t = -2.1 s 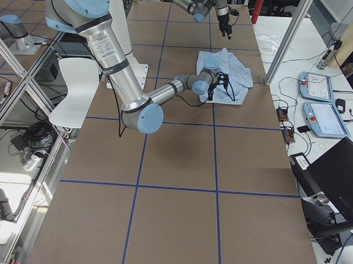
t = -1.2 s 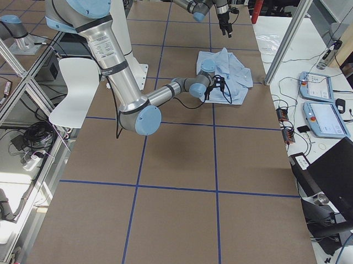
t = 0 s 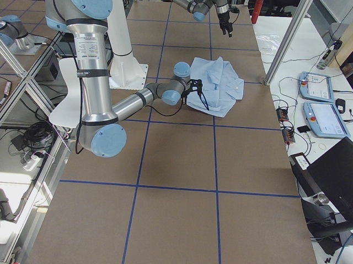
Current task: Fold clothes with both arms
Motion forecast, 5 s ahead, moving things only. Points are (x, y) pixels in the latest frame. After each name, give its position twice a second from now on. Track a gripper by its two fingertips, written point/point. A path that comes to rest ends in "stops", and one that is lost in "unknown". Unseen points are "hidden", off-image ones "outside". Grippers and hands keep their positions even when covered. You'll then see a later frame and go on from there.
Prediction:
light blue shirt: (214, 86) (193, 94) (180, 99) (179, 100) (178, 100) (178, 100) (178, 100) (178, 99) (178, 98) (186, 93) (194, 88)
robot's left gripper: (225, 35)/(230, 38) (224, 35)/(229, 37) (223, 34)/(228, 36) (210, 43)/(215, 46) (192, 61)/(197, 65) (186, 66)/(190, 70) (184, 68)/(187, 71) (185, 70)/(186, 71) (186, 65)/(186, 65) (194, 59)/(194, 59) (217, 62)/(217, 62)
robot's right gripper: (184, 101)/(184, 101) (153, 100)/(153, 100) (135, 94)/(135, 97) (155, 79)/(158, 91) (169, 77)/(172, 89) (171, 76)/(174, 89) stops

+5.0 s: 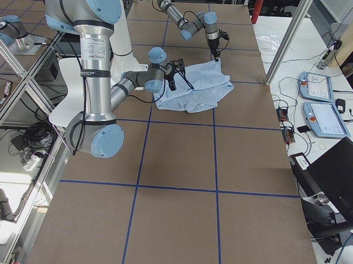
light blue shirt: (194, 88) (200, 85) (204, 83) stops
robot's left gripper: (217, 62)/(217, 62) (231, 63)/(231, 63) (235, 61)/(237, 62) (234, 47)/(237, 50) (226, 38)/(229, 40) stops
robot's right gripper: (173, 76)/(175, 89) (173, 78)/(176, 90) (176, 77)/(178, 89) (184, 69)/(186, 80) (187, 66)/(191, 74) (181, 71)/(185, 77) (180, 74)/(184, 79) stops

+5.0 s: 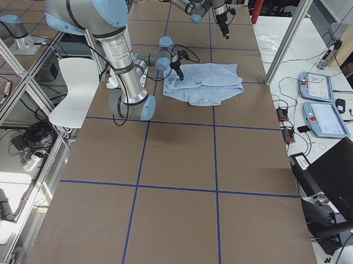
robot's right gripper: (179, 76)/(182, 80) (181, 78)/(181, 78) (183, 78)/(183, 78) (182, 91)/(182, 91) (179, 99)/(181, 102) (190, 83)/(194, 92) (207, 77)/(211, 84) (215, 79)/(219, 85) (218, 83)/(223, 88) (220, 85)/(226, 90) (227, 93)/(234, 98)

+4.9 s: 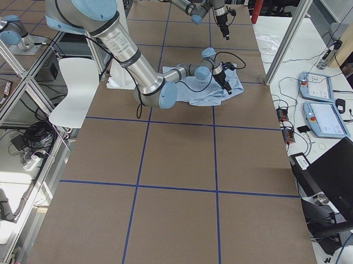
robot's left gripper: (225, 38)/(228, 41) (225, 38)/(228, 40) (225, 37)/(228, 39) (224, 34)/(227, 36) (223, 33)/(226, 36) (206, 40)/(209, 41) (180, 52)/(185, 54) (164, 64)/(169, 68) (162, 67)/(166, 71) (163, 69)/(166, 71) (166, 70)/(166, 70)
robot's right gripper: (224, 90)/(231, 95) (236, 99)/(244, 104) (235, 92)/(243, 98) (228, 86)/(236, 93) (224, 84)/(231, 91) (211, 86)/(216, 95) (195, 82)/(196, 94) (186, 80)/(185, 92) (185, 79)/(184, 91) stops

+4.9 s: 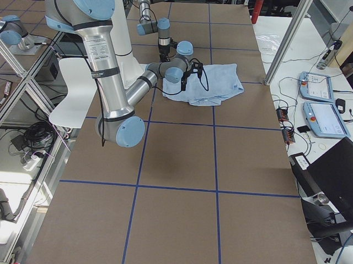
robot's left gripper: (165, 70)/(166, 70) (168, 68)/(168, 68) (169, 67)/(169, 67) (169, 67)/(169, 67) (169, 67)/(169, 67) (169, 67)/(169, 67) (169, 67)/(169, 67) (169, 67)/(169, 67) (170, 67)/(170, 67) (170, 66)/(170, 66) (169, 62)/(169, 62)
robot's right gripper: (185, 78)/(183, 90) (179, 79)/(177, 90) (172, 80)/(166, 89) (169, 82)/(163, 90) (168, 85)/(162, 93) (167, 87)/(161, 95) (167, 88)/(160, 95) (166, 89)/(160, 96) (165, 91)/(162, 94) (164, 91)/(164, 91) (164, 84)/(164, 84)

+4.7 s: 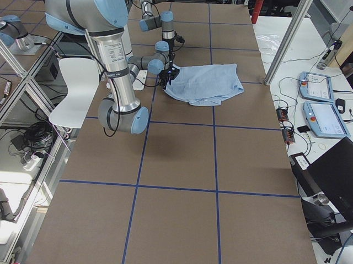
light blue shirt: (204, 84) (196, 82) (188, 81) (181, 79) (182, 80) (185, 80) (189, 80) (192, 81) (194, 82) stops
robot's left gripper: (171, 66)/(171, 66) (166, 57)/(166, 57) (160, 49)/(161, 49) (154, 42)/(154, 42) (158, 44)/(158, 44) (178, 45)/(178, 45) (196, 51)/(196, 51) (204, 53)/(204, 53) (208, 56)/(208, 56) (209, 58)/(209, 59) (209, 55)/(214, 57)
robot's right gripper: (165, 89)/(164, 89) (163, 79)/(162, 80) (152, 65)/(152, 65) (147, 58)/(147, 58) (155, 59)/(155, 59) (176, 64)/(176, 65) (194, 68)/(194, 68) (206, 72)/(206, 72) (210, 76)/(210, 77) (212, 78)/(212, 78) (216, 74)/(215, 81)

